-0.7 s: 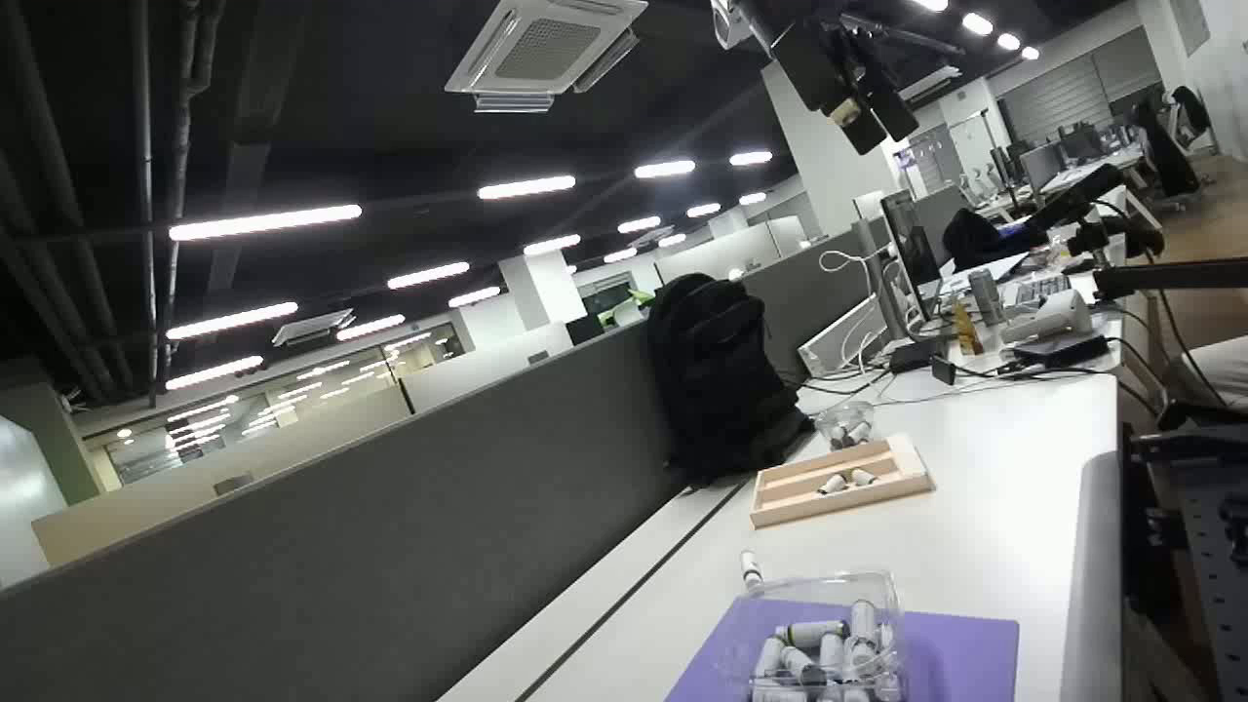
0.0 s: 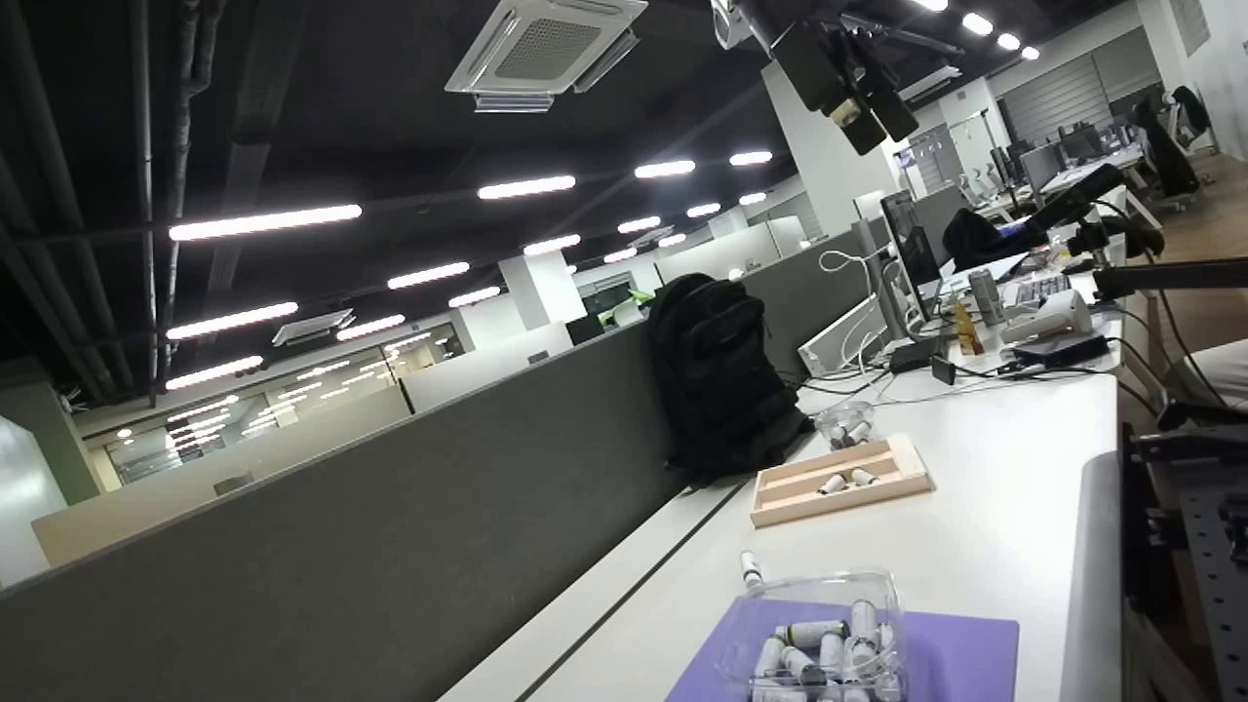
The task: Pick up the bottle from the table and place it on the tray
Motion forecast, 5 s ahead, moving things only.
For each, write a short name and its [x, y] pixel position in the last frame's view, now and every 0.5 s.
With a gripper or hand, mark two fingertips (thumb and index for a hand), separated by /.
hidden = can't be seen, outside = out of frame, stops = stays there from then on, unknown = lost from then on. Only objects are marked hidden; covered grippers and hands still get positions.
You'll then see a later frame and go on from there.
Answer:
black robot gripper: [864, 152]/[903, 138] [830, 200]/[878, 177] [796, 248]/[854, 216] [770, 323]/[834, 295] [744, 346]/[812, 328] [728, 367]/[798, 360] [716, 433]/[777, 421] [714, 474]/[774, 461] [724, 507]/[784, 489] [730, 536]/[788, 514] [721, 554]/[776, 533]
human hand: outside outside [1176, 271]/[1162, 296] [1147, 294]/[1131, 316] outside [1222, 213]/[1212, 228] outside [1199, 230]/[1184, 250] [1219, 236]/[1207, 253] [1238, 242]/[1230, 255] outside

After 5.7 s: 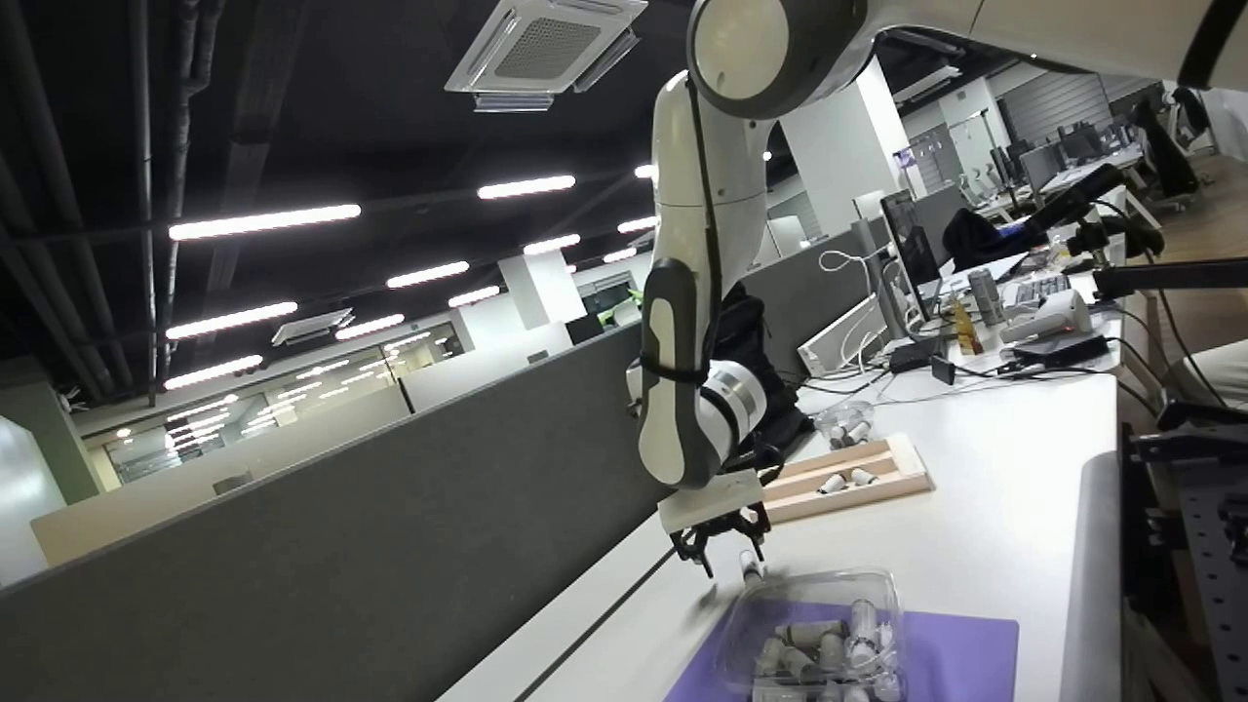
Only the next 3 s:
small white bottle: [751, 569] [754, 535] [758, 501] [767, 462] [781, 454] [782, 489] [782, 501]
black robot gripper: [710, 577]/[761, 560] [726, 537]/[765, 527] [742, 497]/[769, 495] [759, 457]/[779, 460] [762, 432]/[794, 435] [747, 430]/[801, 434] [743, 431]/[805, 433]

